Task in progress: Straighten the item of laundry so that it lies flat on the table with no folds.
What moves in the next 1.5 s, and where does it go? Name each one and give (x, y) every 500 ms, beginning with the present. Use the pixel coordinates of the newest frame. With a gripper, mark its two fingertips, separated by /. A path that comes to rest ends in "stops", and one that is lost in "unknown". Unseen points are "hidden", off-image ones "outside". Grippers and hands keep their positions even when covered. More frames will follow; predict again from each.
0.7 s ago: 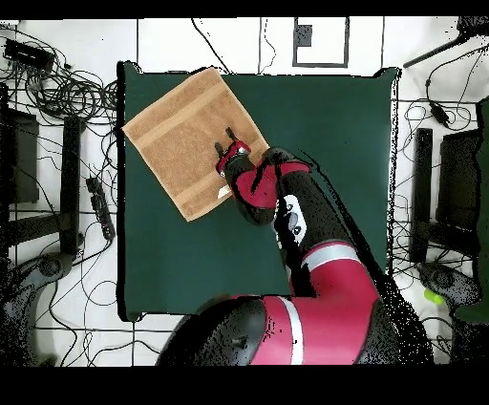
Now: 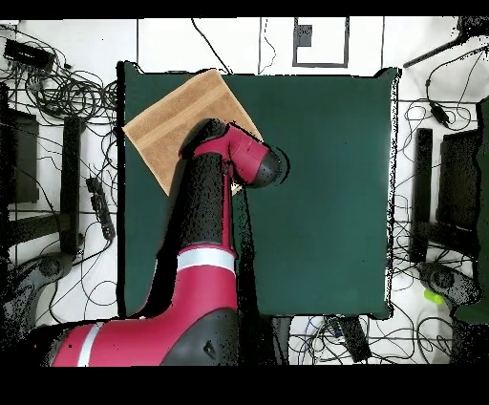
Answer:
tan towel: (200, 144) (201, 145) (202, 145) (210, 148)
gripper: (203, 168)/(206, 154) (218, 172)/(225, 159) (222, 172)/(228, 159) (234, 172)/(241, 160)

